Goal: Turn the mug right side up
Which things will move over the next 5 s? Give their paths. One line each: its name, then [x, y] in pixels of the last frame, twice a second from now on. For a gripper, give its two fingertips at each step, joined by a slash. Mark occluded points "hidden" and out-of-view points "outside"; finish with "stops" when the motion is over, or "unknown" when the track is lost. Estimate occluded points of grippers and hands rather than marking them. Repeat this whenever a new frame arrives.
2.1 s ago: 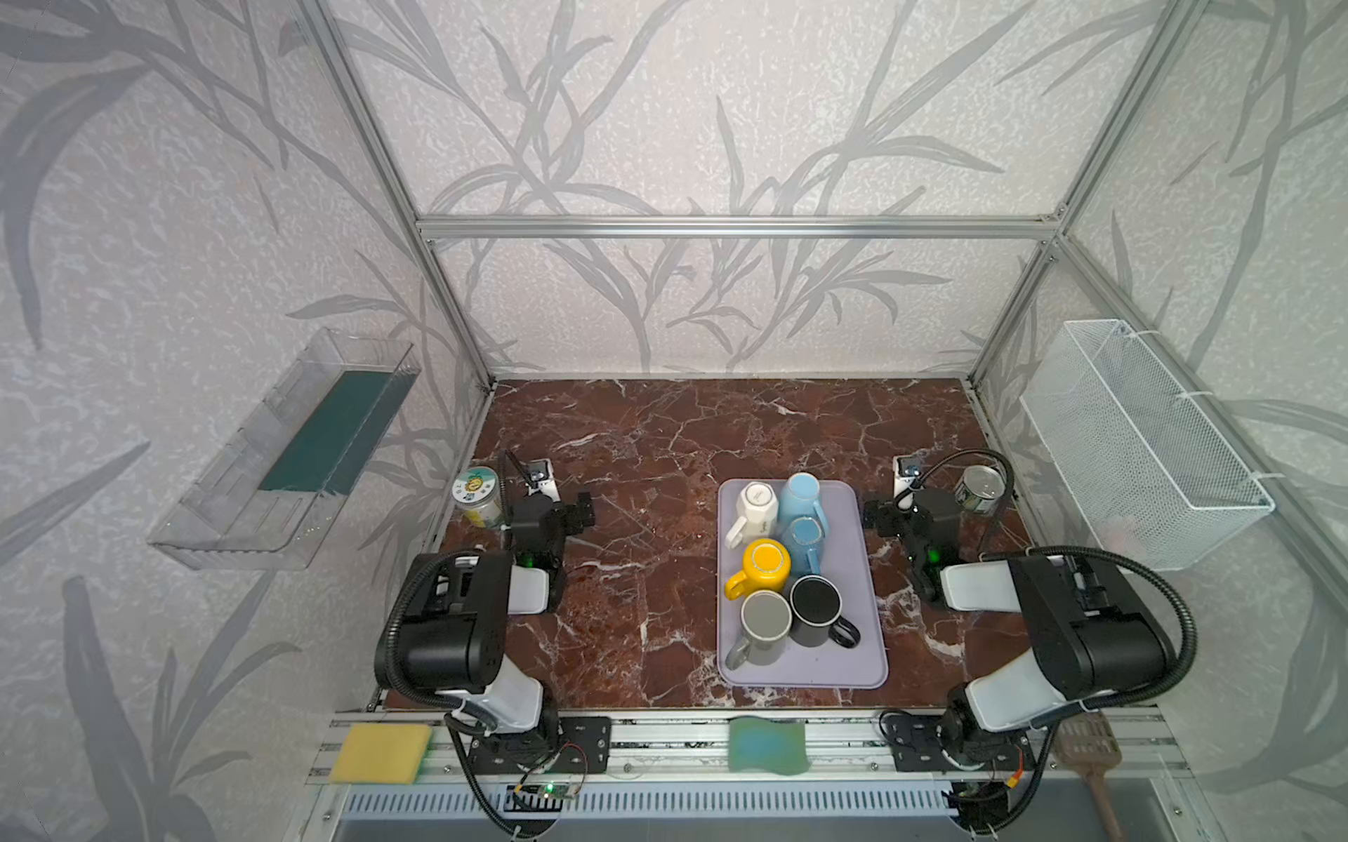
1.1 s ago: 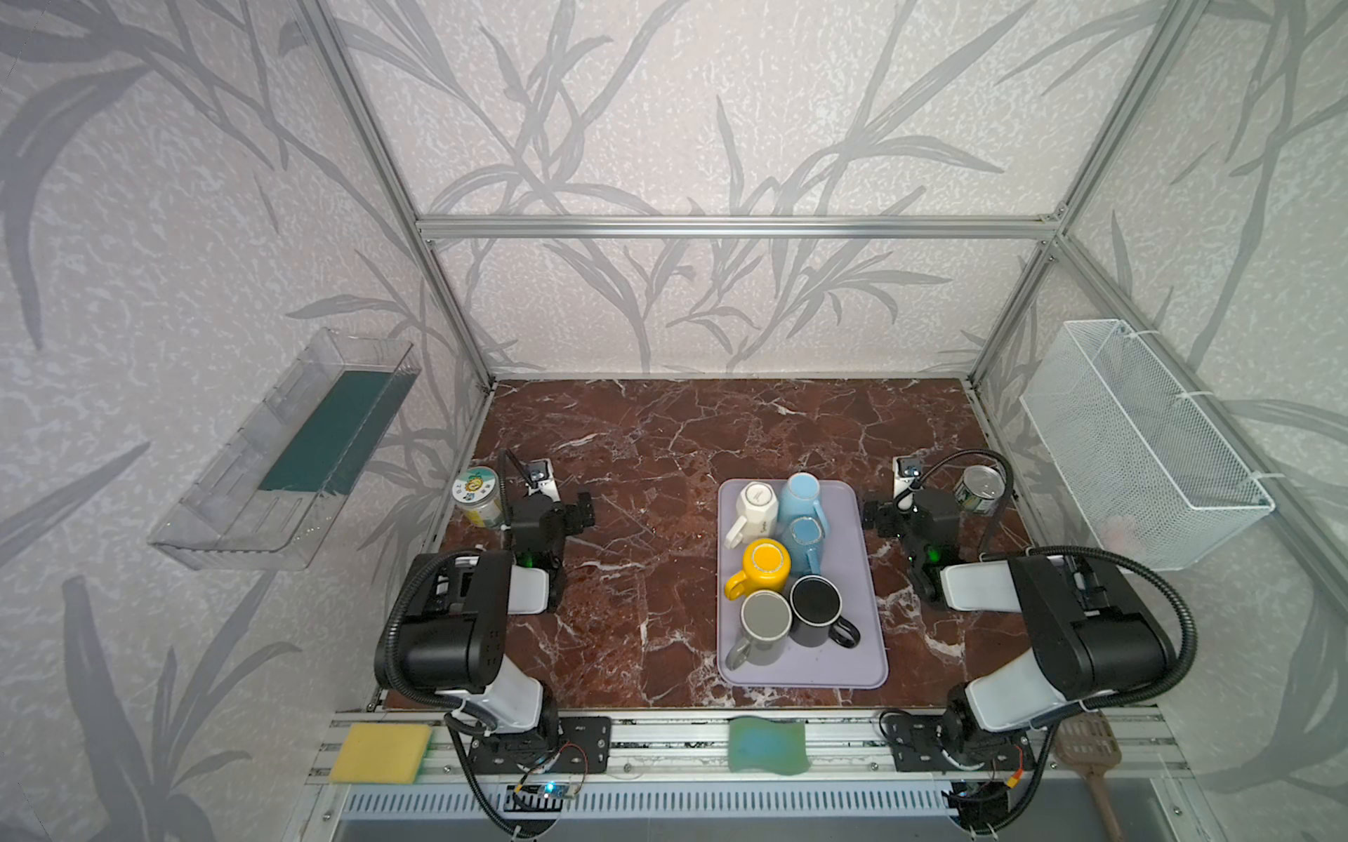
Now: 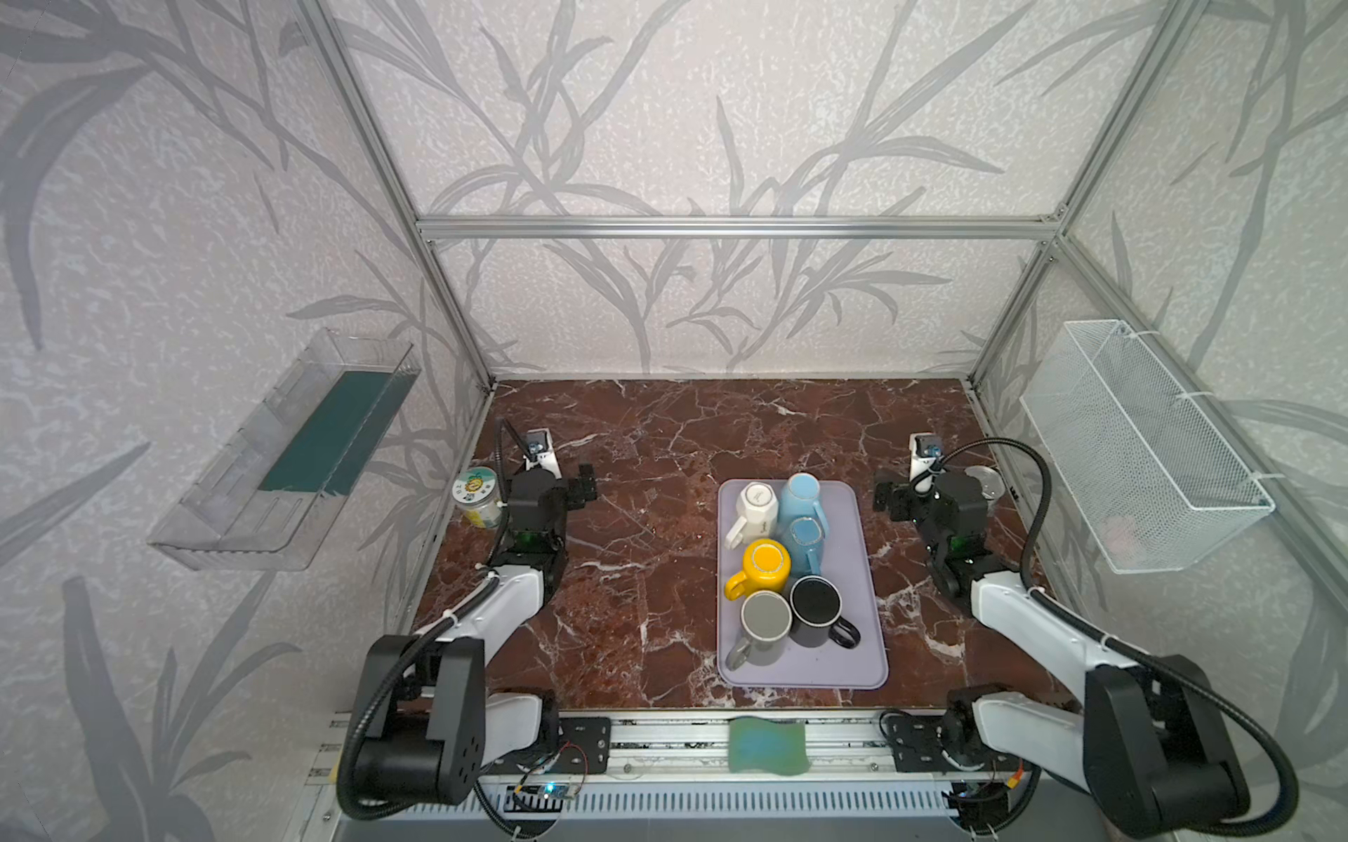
robot's left gripper: [527, 464]/[581, 457] [588, 457]/[644, 457] [617, 489]/[671, 493] [610, 496]/[665, 499] [605, 502]/[661, 504] stops
robot's right gripper: [875, 469]/[930, 464] [837, 490]/[893, 469] [829, 520]/[870, 503] [828, 521]/[859, 508] [818, 529]/[841, 517] [812, 525]/[829, 516] [821, 518]/[827, 515] stops

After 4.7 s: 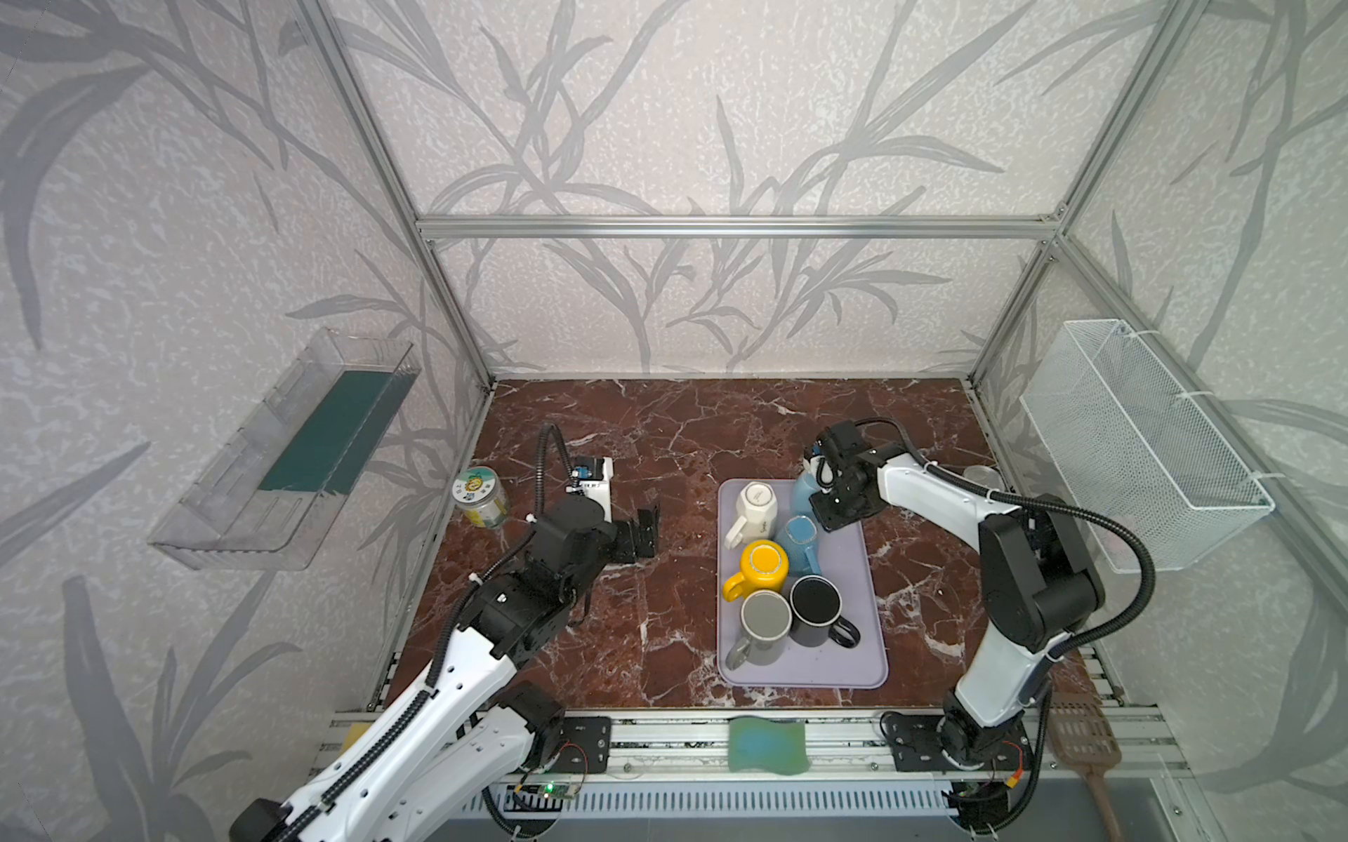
plain light blue mug: [809, 493] [811, 484] [817, 442] [790, 421] [779, 392] [766, 403] [756, 413] [754, 414] stops
robot's left gripper: [601, 504]/[658, 506] [603, 504]/[659, 506] [627, 484]/[681, 486] [668, 472]/[710, 476] [702, 459]/[738, 466] [733, 453]/[754, 465] [743, 450]/[752, 458] stops
robot's right gripper: [824, 520]/[831, 517] [827, 509]/[833, 506] [826, 471]/[833, 468] [795, 451]/[800, 448] [775, 423]/[777, 420] [759, 437]/[760, 433] [754, 449]/[753, 444] [752, 453]/[750, 448] [750, 456]/[748, 451] stops

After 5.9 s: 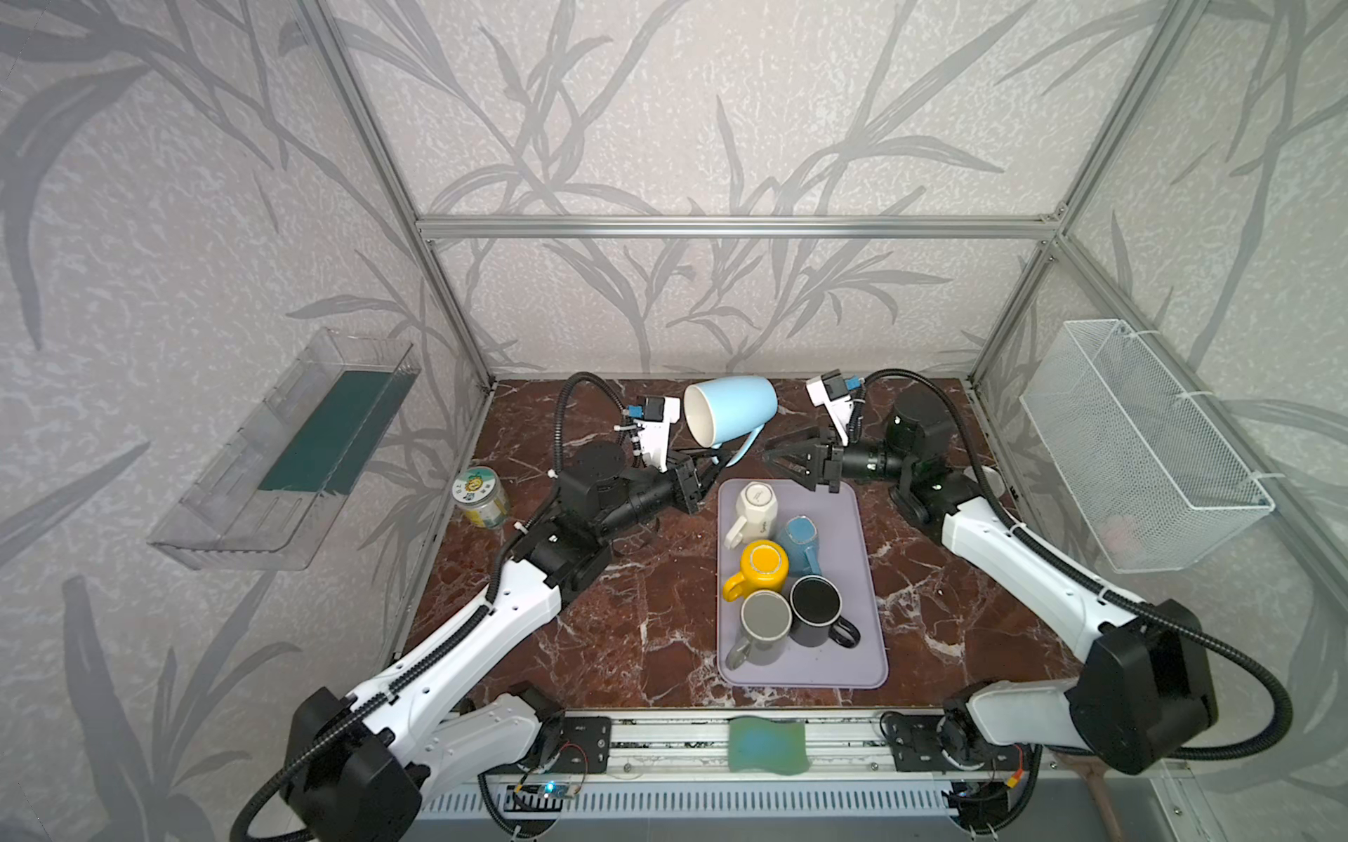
plain light blue mug: [731, 413] [697, 413] [664, 413] [653, 414] [643, 412] stops
robot's left gripper: [722, 450]/[727, 451] [695, 450]/[701, 450] [654, 447]/[660, 446] [647, 447]/[653, 447] [637, 432]/[643, 432] [634, 422]/[640, 422] [627, 430]/[633, 430] [628, 434]/[633, 435] [628, 434]/[633, 434] [624, 431]/[637, 432] [615, 428]/[649, 432]
robot's right gripper: [762, 458]/[765, 445] [774, 463]/[781, 454] [786, 477]/[795, 470] [792, 488]/[804, 482] [801, 505]/[814, 499] [810, 511]/[823, 505] stops

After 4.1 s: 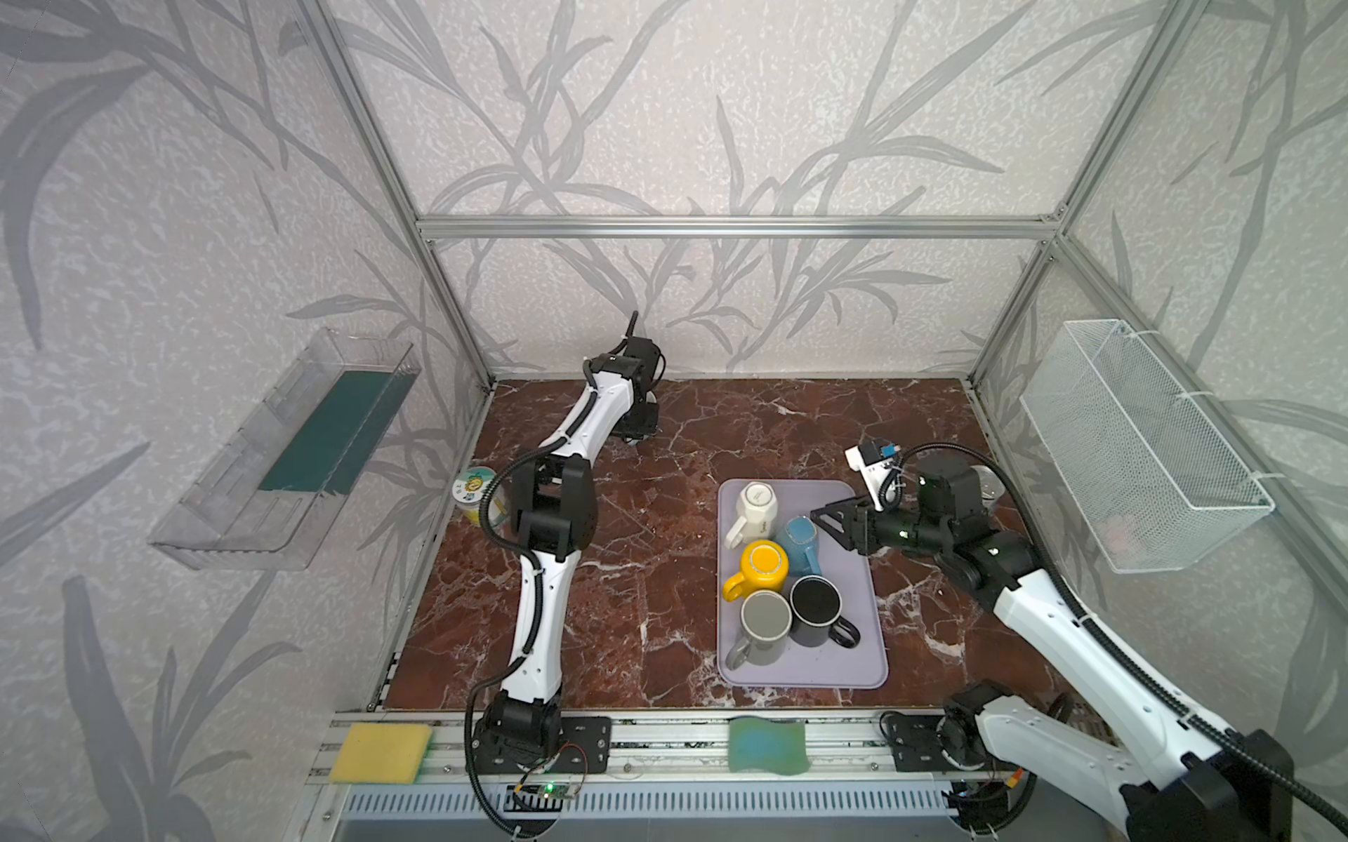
robot's left gripper: [628, 434]/[633, 434] [619, 430]/[643, 433] [615, 423]/[650, 427] [614, 413]/[651, 414] [632, 457]/[667, 453] [649, 491]/[685, 490] [640, 498]/[676, 497] stops
robot's right gripper: [811, 515]/[825, 509] [812, 515]/[826, 509] [815, 517]/[832, 510] [814, 533]/[834, 525] [807, 553]/[829, 543] [806, 566]/[827, 557] [807, 566]/[825, 559] [805, 561]/[818, 556] [812, 553]/[823, 549] [821, 540]/[835, 535] [822, 542]/[839, 536]

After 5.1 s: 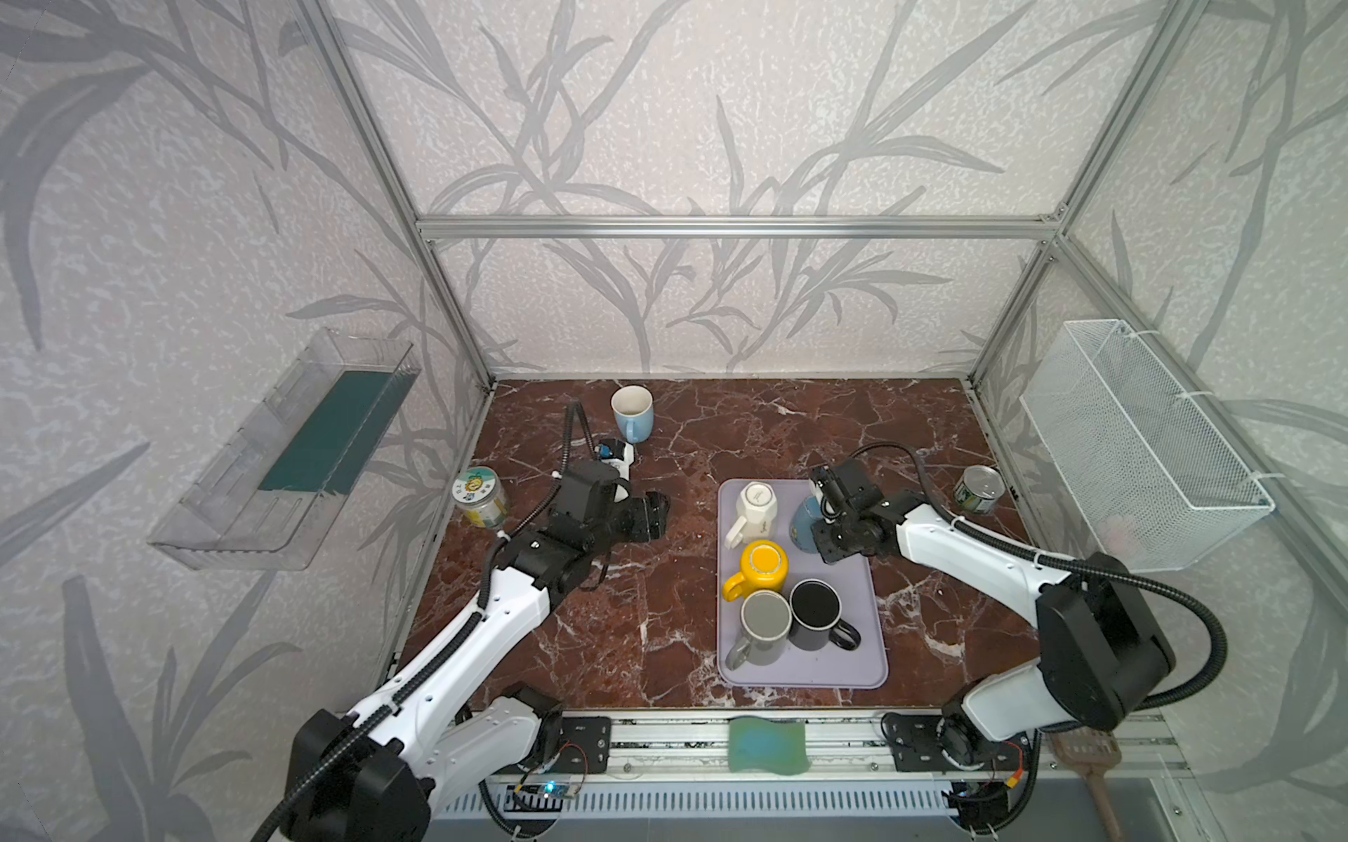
blue mug with yellow flower: [811, 526] [810, 524] [809, 522] [810, 518] [815, 500] [813, 480] [801, 466] [785, 448] [772, 415] [762, 402] [761, 396]
robot's left gripper: [632, 502]/[669, 501] [630, 506]/[667, 505] [630, 507]/[667, 506] [630, 508]/[667, 507] [629, 504]/[666, 503] [644, 499]/[679, 499] [677, 488]/[706, 490] [704, 476]/[728, 480] [724, 453]/[743, 458] [739, 437]/[754, 441] [745, 422]/[755, 426]
robot's right gripper: [822, 541]/[838, 535] [822, 537]/[835, 532] [823, 535]/[831, 531] [826, 533]/[834, 529] [832, 518]/[840, 515] [824, 495]/[833, 492] [810, 487]/[816, 485] [792, 470]/[797, 468] [780, 436]/[783, 434] [770, 423]/[772, 422] [767, 416]/[769, 414]

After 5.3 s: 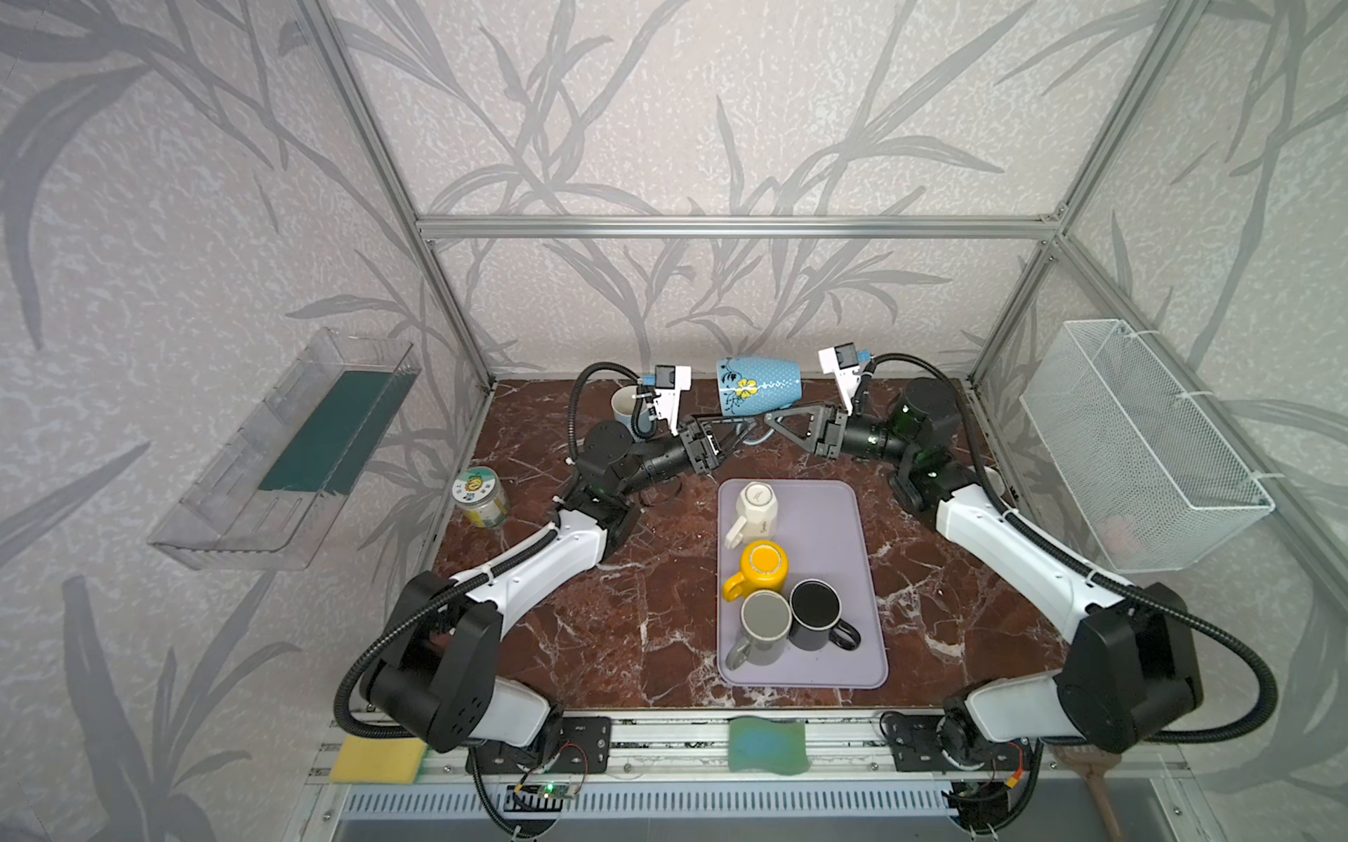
blue mug with yellow flower: [760, 392] [762, 389] [762, 391] [759, 393] [746, 397] [723, 402] [697, 410] [684, 416] stops
robot's left gripper: [747, 417]/[755, 422] [751, 419]/[753, 421] [753, 420]/[755, 421] [747, 423]/[750, 425] [737, 425]/[741, 427] [715, 438]/[720, 439] [688, 432]/[695, 432] [673, 442]/[680, 442] [667, 435]/[674, 436] stops
robot's right gripper: [765, 416]/[766, 415] [765, 417]/[766, 415] [765, 417]/[765, 415] [762, 424]/[762, 421] [765, 440]/[768, 434] [786, 465]/[791, 459] [800, 484]/[809, 477] [805, 499]/[814, 492] [811, 509]/[819, 503] [811, 521]/[820, 515] [814, 524]/[823, 517]

